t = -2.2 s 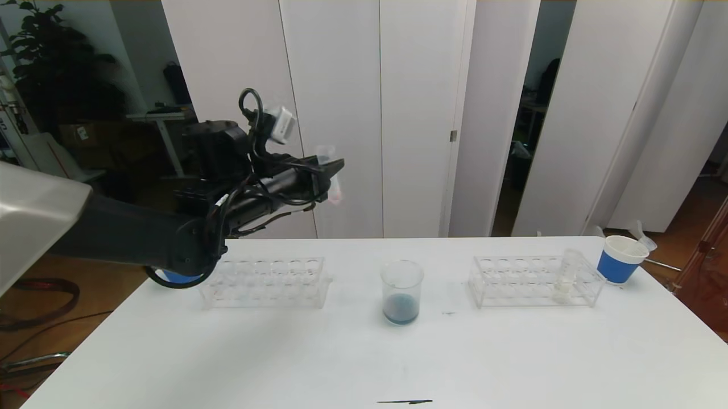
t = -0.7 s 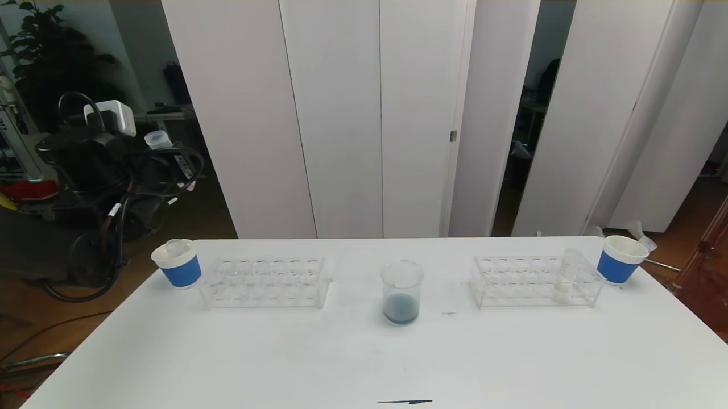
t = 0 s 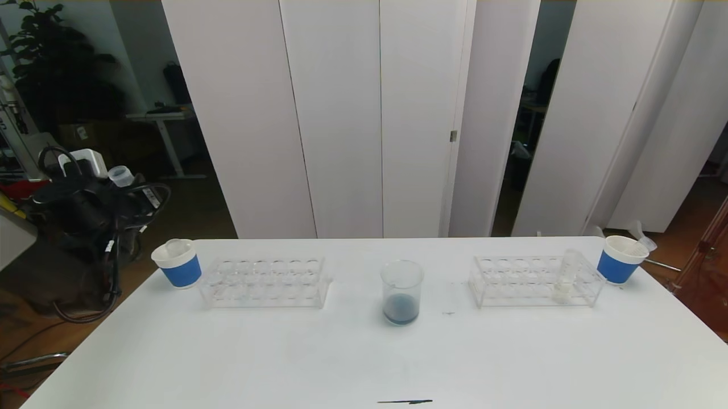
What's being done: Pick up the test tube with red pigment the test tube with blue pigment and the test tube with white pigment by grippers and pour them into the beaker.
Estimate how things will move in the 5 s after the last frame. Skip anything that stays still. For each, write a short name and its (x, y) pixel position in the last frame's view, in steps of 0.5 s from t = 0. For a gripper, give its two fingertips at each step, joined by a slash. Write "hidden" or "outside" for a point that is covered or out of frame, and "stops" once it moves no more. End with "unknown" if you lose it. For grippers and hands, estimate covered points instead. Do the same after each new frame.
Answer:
test tube with red pigment residue: (138, 198) (149, 223) (158, 243) (163, 252) (165, 256) stops
left gripper: (123, 182)/(142, 176) (136, 209)/(156, 203) (147, 231)/(168, 225) (150, 236)/(177, 230) (143, 231)/(184, 222) (133, 214)/(177, 201) (95, 214)/(143, 197) (42, 277)/(94, 256) (5, 370)/(55, 349) outside outside

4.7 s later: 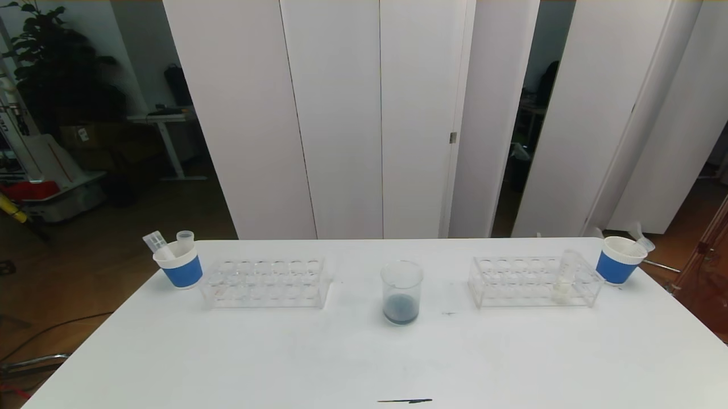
right gripper: outside outside outside outside outside outside outside outside (673, 185)/(723, 195) (608, 252)/(657, 253) (577, 275)/(632, 275)

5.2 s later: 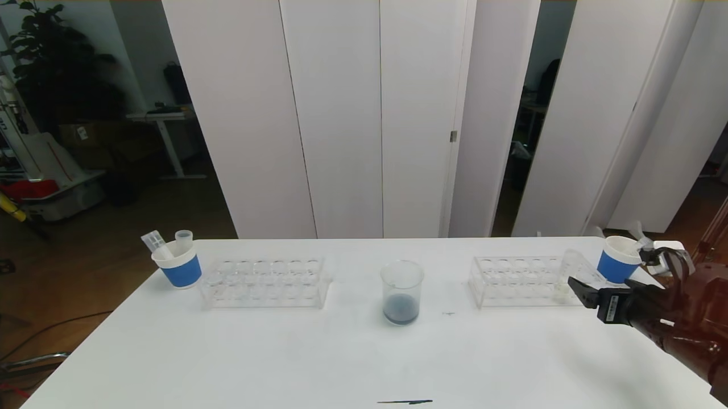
test tube with white pigment: (566, 276) (566, 276) (566, 276) (566, 276) (567, 276) (568, 276) (572, 266) (579, 246) (569, 225) (533, 202) (497, 180)
right gripper: (569, 279)/(626, 281) (560, 273)/(614, 272) (552, 266)/(603, 264) (551, 260)/(589, 258) (557, 258)/(580, 259) (557, 259)/(580, 260) (561, 249)/(584, 250) (568, 230)/(592, 230) (557, 210)/(581, 209) (521, 188)/(544, 185) (484, 167)/(506, 162)

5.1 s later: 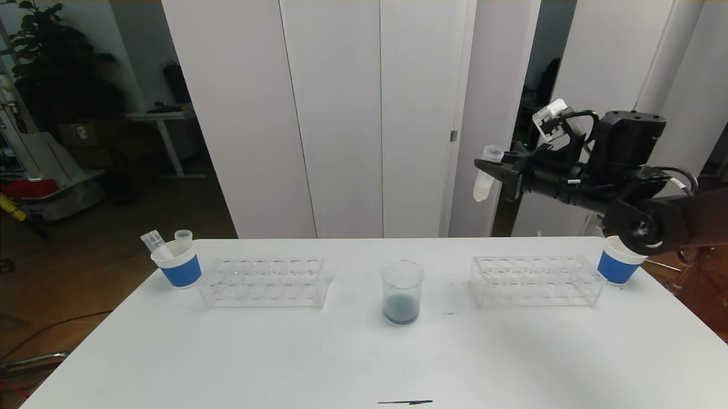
test tube with white pigment: (487, 174) (464, 192) (441, 210) (428, 214) (417, 215) (408, 217) (416, 211) (410, 209) (408, 207) (405, 202) (402, 193)
right gripper: (474, 161)/(496, 156) (450, 185)/(469, 173) (426, 208)/(443, 191) (415, 216)/(426, 197) (405, 220)/(412, 201) (396, 225)/(399, 205) (403, 221)/(405, 203) (399, 220)/(400, 202) (397, 218)/(397, 202) (393, 214)/(393, 198) (390, 205)/(389, 191)

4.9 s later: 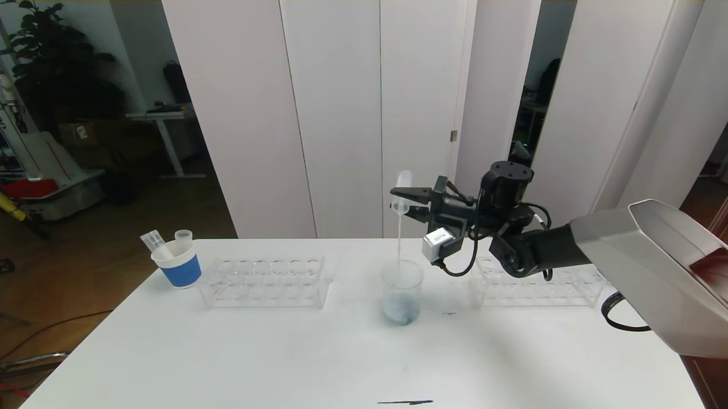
test tube with white pigment: (403, 193) (397, 190) (422, 174) (448, 158) (479, 160) (514, 180) (566, 189) (645, 183) (642, 217) (632, 242) (634, 249)
right gripper: (391, 206)/(390, 191) (385, 203)/(385, 190) (408, 185)/(415, 172) (434, 166)/(449, 153) (466, 162)/(485, 153) (503, 171)/(524, 168) (558, 174)/(580, 176) (640, 167)/(662, 171) (637, 202)/(659, 206) (625, 228)/(648, 231) (623, 223)/(660, 228)

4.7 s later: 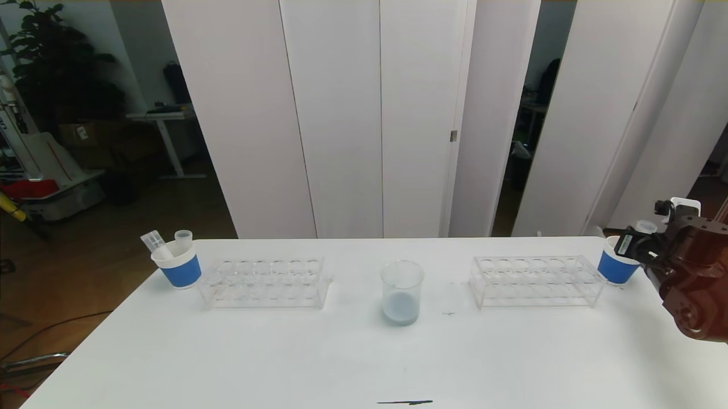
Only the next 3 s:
right gripper: (627, 229)/(650, 232) (621, 220)/(666, 225) (638, 200)/(685, 208) (683, 169)/(724, 179) outside outside outside

